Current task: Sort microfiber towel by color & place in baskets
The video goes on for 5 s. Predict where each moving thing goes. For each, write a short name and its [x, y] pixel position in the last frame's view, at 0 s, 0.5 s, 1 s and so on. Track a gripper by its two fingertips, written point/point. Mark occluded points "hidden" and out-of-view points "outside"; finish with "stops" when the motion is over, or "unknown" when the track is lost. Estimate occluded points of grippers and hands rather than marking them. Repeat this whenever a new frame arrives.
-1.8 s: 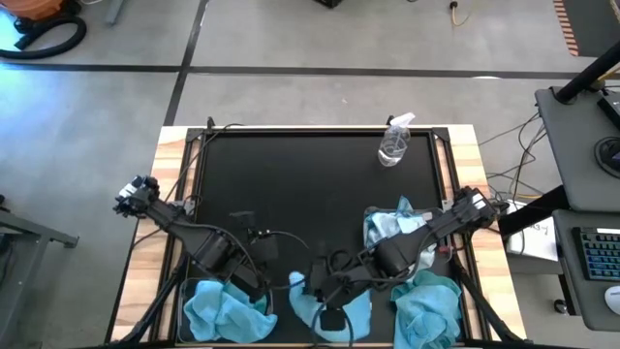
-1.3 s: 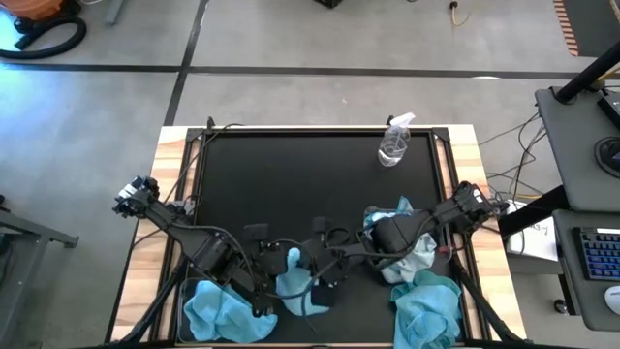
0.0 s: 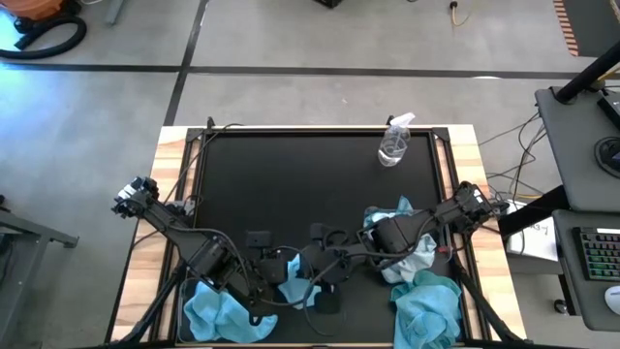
light blue microfiber towel: [297, 283] [299, 287] [299, 286] [300, 284] [300, 282] [297, 281] [263, 291] [221, 303] [215, 308] [221, 310] [223, 312]
robot's left gripper: [285, 269]/[285, 278] [288, 276]/[288, 286] [288, 278]/[288, 288] [291, 279]/[290, 289] [289, 279]/[289, 280] [285, 278]/[285, 278] [259, 288]/[259, 288] [190, 301]/[190, 301] [182, 314]/[182, 314] [195, 298]/[195, 298] [208, 310]/[208, 310]
robot's right gripper: [297, 274]/[297, 274] [300, 272]/[300, 272] [301, 266]/[301, 266] [290, 269]/[290, 269] [293, 269]/[293, 269] [309, 288]/[308, 285] [329, 285]/[329, 277] [334, 288]/[334, 282] [339, 294]/[338, 288] stops

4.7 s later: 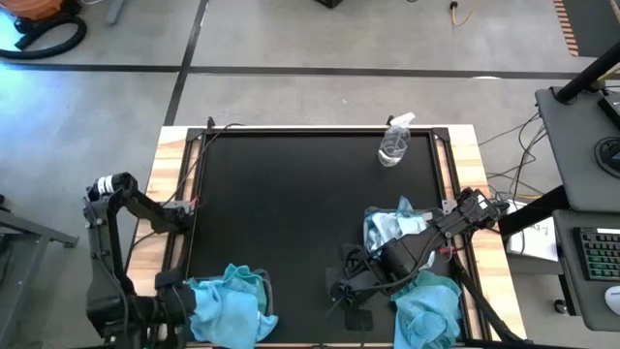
robot's left gripper: [200, 311]/[200, 311] [213, 306]/[213, 306] [218, 320]/[219, 324] [218, 301]/[220, 310] [243, 267]/[245, 277] [246, 243]/[249, 252] [247, 239]/[250, 248] [248, 230]/[251, 239] [245, 225]/[248, 234] stops
robot's right gripper: [340, 296]/[340, 291] [340, 296]/[339, 291] [342, 295]/[342, 290] [355, 290]/[354, 285] [368, 287]/[368, 282] [390, 289]/[392, 284] [411, 307]/[414, 304] [422, 319]/[425, 316] [417, 323]/[419, 320] [416, 310]/[419, 307] [407, 302]/[407, 302]

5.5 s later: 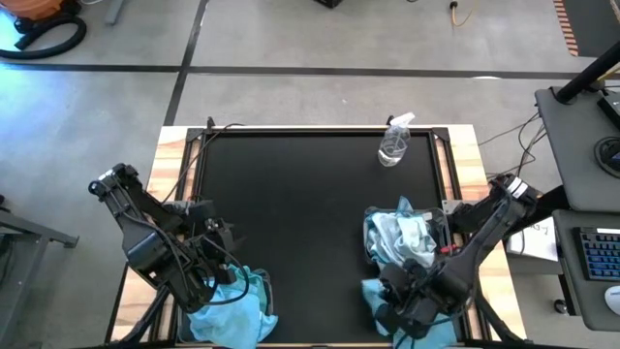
aqua blue microfiber towel: [396, 307] [347, 280] [326, 258] [313, 240] [308, 237] [310, 239] [308, 244] [296, 263] [265, 289] [235, 300] [217, 305]
robot's left gripper: [245, 225]/[248, 234] [251, 233]/[254, 242] [263, 232]/[266, 242] [284, 235]/[286, 245] [300, 237]/[302, 247] [302, 239]/[302, 241] [301, 242]/[301, 242] [295, 247]/[295, 247] [244, 284]/[244, 284] [201, 290]/[201, 290] [176, 299]/[176, 299]
robot's right gripper: [380, 295]/[380, 295] [353, 280]/[353, 280] [327, 254]/[327, 254] [313, 231]/[313, 231] [309, 225]/[309, 225] [307, 229]/[307, 229] [307, 240]/[307, 238] [321, 261]/[322, 246] [344, 268]/[346, 254] [349, 275]/[350, 261] [356, 282]/[358, 268]

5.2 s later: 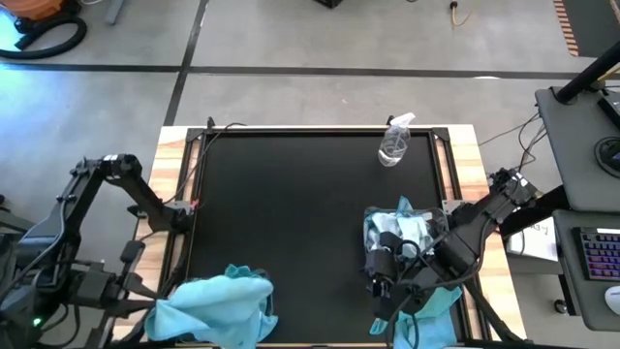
aqua blue microfiber towel: [210, 307] [226, 303] stops
robot's left gripper: [167, 303]/[167, 303] [192, 291]/[192, 291] [212, 287]/[212, 287] [214, 282]/[214, 282] [216, 282]/[216, 282] [213, 289]/[213, 291] [214, 287]/[214, 297] [232, 260]/[233, 272] [257, 262]/[258, 273] stops
robot's right gripper: [359, 285]/[361, 270] [361, 286]/[363, 272] [361, 286]/[363, 272] [361, 285]/[362, 271] [361, 285]/[363, 271] [361, 285]/[363, 271] [361, 285]/[363, 271] [361, 285]/[362, 271] [371, 298]/[373, 285] [401, 320]/[404, 307] [407, 329]/[411, 316]

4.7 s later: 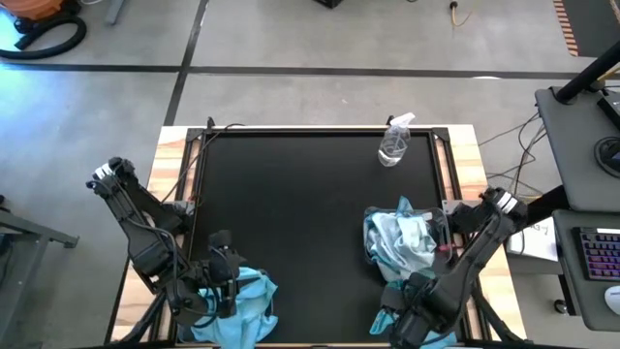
teal microfiber towel: [418, 300] [418, 300] [418, 300] [418, 299] [413, 302] [380, 307] [346, 291] [327, 274] [313, 274] [299, 274] [287, 278]
robot's left gripper: [259, 266]/[260, 277] [259, 265]/[259, 276] [260, 262]/[261, 274] [261, 261]/[261, 272] [261, 261]/[261, 272] [261, 261]/[261, 272] [262, 262]/[262, 274] [266, 267]/[266, 278] [274, 263]/[275, 275] [285, 265]/[286, 277] [287, 269]/[288, 271]
robot's right gripper: [402, 324]/[406, 311] [406, 327]/[410, 315] [407, 308]/[410, 296] [409, 303]/[412, 294] [410, 308]/[410, 308] [377, 310]/[377, 310] [344, 283]/[344, 283] [323, 258]/[323, 258] [301, 262]/[301, 262] [290, 263]/[290, 263] [291, 267]/[291, 267]

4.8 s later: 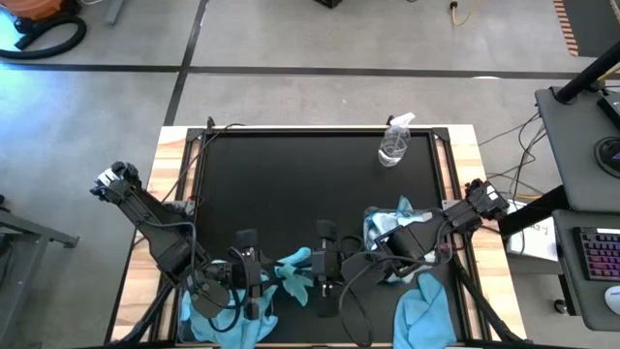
teal microfiber towel: [291, 274] [282, 283] [274, 291] [260, 296] [245, 299] [239, 302] stops
robot's left gripper: [287, 265]/[288, 275] [287, 272]/[287, 273] [282, 280]/[282, 280] [232, 281]/[232, 281] [198, 298]/[198, 298] [206, 305]/[206, 305] [205, 308]/[206, 312] [196, 309]/[198, 319] [217, 294]/[218, 305] [234, 271]/[237, 282] [244, 256]/[248, 266]
robot's right gripper: [290, 267]/[290, 267] [293, 267]/[293, 266] [318, 283]/[318, 271] [341, 298]/[341, 285] [345, 306]/[346, 294] [345, 306]/[346, 294] [346, 306]/[346, 294] [349, 303]/[349, 291] [359, 294]/[359, 283] [377, 282]/[381, 273] [394, 300]/[400, 293]

